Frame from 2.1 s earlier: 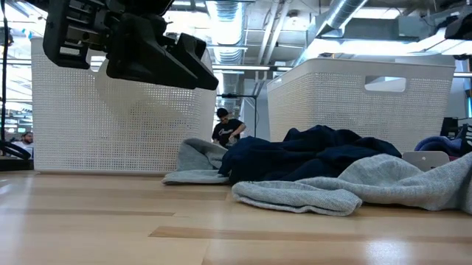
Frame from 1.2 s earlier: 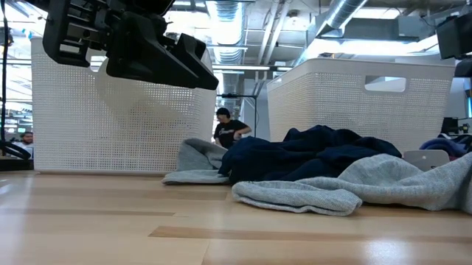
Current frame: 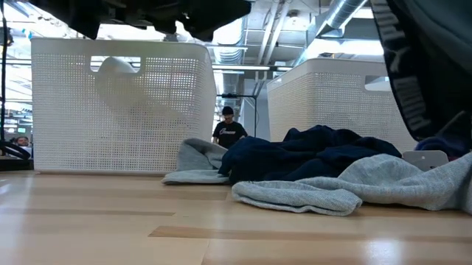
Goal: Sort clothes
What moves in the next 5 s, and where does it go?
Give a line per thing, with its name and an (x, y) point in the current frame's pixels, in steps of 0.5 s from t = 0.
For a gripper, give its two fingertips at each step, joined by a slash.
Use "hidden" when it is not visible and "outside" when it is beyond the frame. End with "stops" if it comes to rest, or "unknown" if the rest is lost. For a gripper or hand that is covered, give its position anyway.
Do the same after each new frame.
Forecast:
dark grey boxer briefs: (435, 66) (400, 76) (341, 82) (316, 79) (319, 75) (323, 71) (311, 61) (288, 43) (265, 20) (253, 13) (240, 8)
blue sock: (445, 149) hidden hidden hidden hidden hidden (418, 144) (408, 141) stops
red sock: hidden hidden hidden hidden hidden (465, 155) (456, 153) (451, 154) stops
robot's left gripper: (245, 4)/outside (253, 5)/outside (255, 17)/outside (256, 14)/outside outside outside outside outside outside outside outside

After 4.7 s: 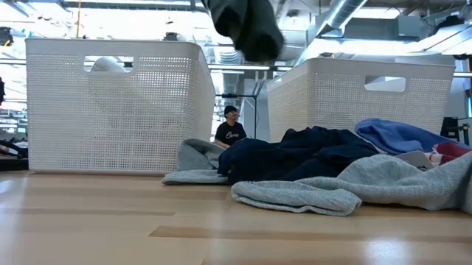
dark grey boxer briefs: (245, 11) (236, 6) (265, 4) (292, 3) (319, 9) (341, 40) (348, 70) hidden hidden hidden hidden
robot's right gripper: outside outside outside outside outside (333, 12)/(333, 12) (342, 44)/(342, 44) (346, 80)/(346, 80) (349, 103)/(349, 102) (343, 118)/(343, 118) (345, 128)/(346, 128)

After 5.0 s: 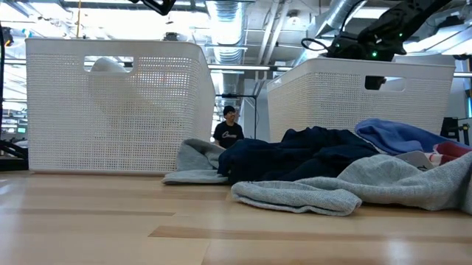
navy boxer briefs: (302, 157) (302, 157) (302, 157) (302, 157) (302, 157) (302, 157) (302, 157) (302, 157) (302, 157) (304, 157) (294, 145)
robot's left gripper: outside outside outside outside (112, 14)/outside (140, 6)/outside (190, 15)/(149, 4) (214, 99)/(173, 98) (270, 142)/(249, 159) (271, 169)/(263, 178) (279, 139)/(279, 139)
robot's right gripper: (345, 128)/(346, 128) (333, 116)/(339, 114) (326, 83)/(332, 82) (324, 87)/(329, 86) (337, 130)/(342, 128) (330, 115)/(335, 114) (312, 58)/(317, 59) (320, 58)/(325, 58) (323, 48)/(327, 49) (337, 11)/(338, 18) outside

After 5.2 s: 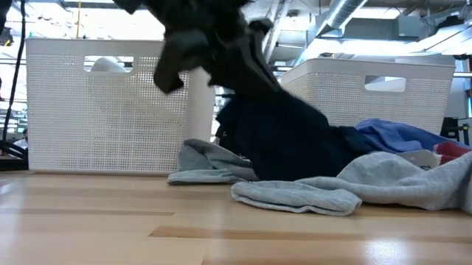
navy boxer briefs: (290, 141) (263, 103) (256, 85) (239, 67) (226, 74) (219, 77) (223, 77) (240, 67) (277, 43) (313, 18) (315, 45)
grey sock: (206, 164) (200, 165) (194, 165) stops
light grey ribbed sock: (372, 185) (315, 187) (294, 192) stops
blue sock: hidden (313, 127) (272, 117) (240, 171) stops
robot's left gripper: (278, 97)/(278, 98) (254, 20)/(254, 20) outside outside outside outside outside outside outside (150, 48)/(117, 41) (151, 69)/(116, 63)
robot's right gripper: outside (360, 31)/(343, 39) (303, 15)/(305, 19) (289, 0)/(296, 4) outside (190, 10)/(205, 20) (194, 18)/(194, 18) outside outside outside (312, 13)/(312, 13)

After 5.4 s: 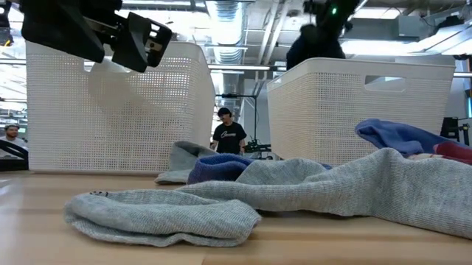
navy boxer briefs: (316, 66) (302, 63) hidden hidden hidden hidden hidden hidden hidden hidden hidden
white laundry basket: (358, 113) (358, 113) (358, 113) (358, 113) (358, 113) (358, 113) (358, 113) (358, 113) (358, 113) (360, 113) (370, 109)
robot's left gripper: (140, 67)/(101, 59) (138, 65)/(98, 56) (137, 67)/(97, 57) (137, 66)/(97, 57) (142, 65)/(104, 55) (155, 48)/(119, 38) (157, 52)/(122, 44) (153, 59)/(118, 51) (155, 60)/(121, 51) (161, 62)/(131, 55) (161, 61)/(131, 53)
robot's right gripper: (308, 52)/(308, 52) (310, 107)/(310, 107) (314, 127)/(315, 127) (323, 141)/(327, 139) (313, 95)/(322, 95) (315, 50)/(322, 53) (314, 95)/(320, 95) (323, 147)/(327, 144) (325, 124)/(330, 122) (353, 94)/(357, 93) (379, 97)/(382, 97)

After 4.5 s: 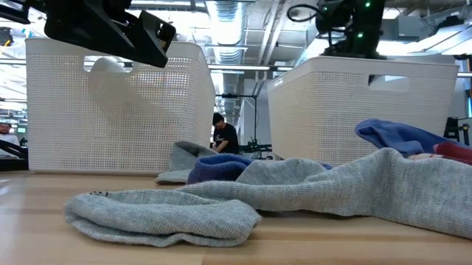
grey sock: (194, 165) (194, 165) (194, 165) (194, 165) (194, 165) (194, 165) (189, 166) (156, 169) stops
white laundry basket: (360, 113) (370, 109) (383, 105) stops
robot's left gripper: (161, 62)/(131, 55) (161, 61)/(131, 53) (168, 64)/(141, 61) (190, 100)/(175, 104) (211, 140)/(196, 154) (191, 183)/(170, 194) (163, 196)/(157, 197) (129, 182)/(129, 182) (145, 177)/(107, 176) (168, 138)/(130, 137) (169, 166)/(129, 170)
robot's right gripper: (353, 94)/(357, 93) (379, 97)/(382, 97) (365, 80)/(369, 79) (328, 12)/(331, 14) outside outside outside outside outside outside outside

